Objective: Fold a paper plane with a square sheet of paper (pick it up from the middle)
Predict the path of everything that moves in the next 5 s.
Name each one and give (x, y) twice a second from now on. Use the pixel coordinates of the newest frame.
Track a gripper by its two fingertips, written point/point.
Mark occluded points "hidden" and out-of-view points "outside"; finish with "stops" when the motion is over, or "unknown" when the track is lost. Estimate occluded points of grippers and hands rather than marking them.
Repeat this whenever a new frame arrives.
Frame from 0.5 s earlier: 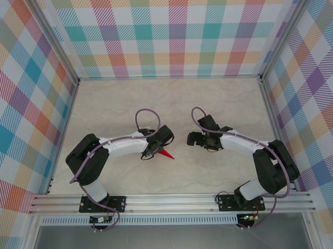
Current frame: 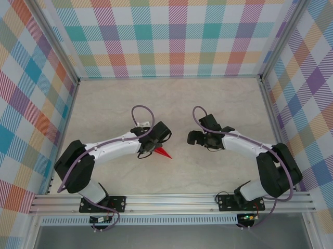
red paper plane: (155, 147) (162, 146) (169, 146) (176, 146) stops
robot's left gripper: (150, 143)/(150, 143) (169, 131)/(169, 131) (174, 139)/(174, 139) (171, 143)/(171, 143) stops
robot's right gripper: (191, 140)/(208, 143) (192, 132)/(208, 135) (185, 139)/(192, 141) (178, 146)/(184, 147) (174, 147)/(180, 148) (175, 150)/(183, 151) (173, 153)/(181, 154) (172, 157)/(179, 158) (171, 154)/(179, 155) (175, 155)/(181, 156) (176, 152)/(180, 152)

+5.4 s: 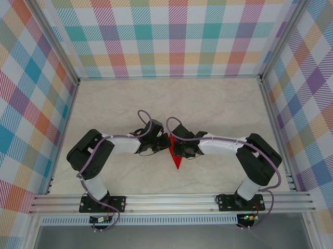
red paper plane: (176, 148) (177, 149) (178, 149) (176, 144) (170, 128) (168, 120) stops
robot's left gripper: (170, 144)/(170, 144) (164, 142)/(169, 140) (140, 143)/(151, 137) (131, 147)/(146, 140) (118, 150)/(134, 142) (117, 152)/(134, 144) (117, 153)/(134, 145) (117, 147)/(135, 139) (99, 130)/(117, 122) (93, 134)/(111, 128) (102, 125)/(120, 122)
robot's right gripper: (176, 152)/(180, 153) (178, 155)/(180, 155) (178, 154)/(181, 154) (179, 154)/(180, 154) (168, 129)/(170, 129) (168, 125)/(170, 125) (167, 126)/(170, 126) (164, 115)/(174, 115) (211, 109)/(231, 114) (233, 124)/(251, 130) (223, 119)/(241, 120)

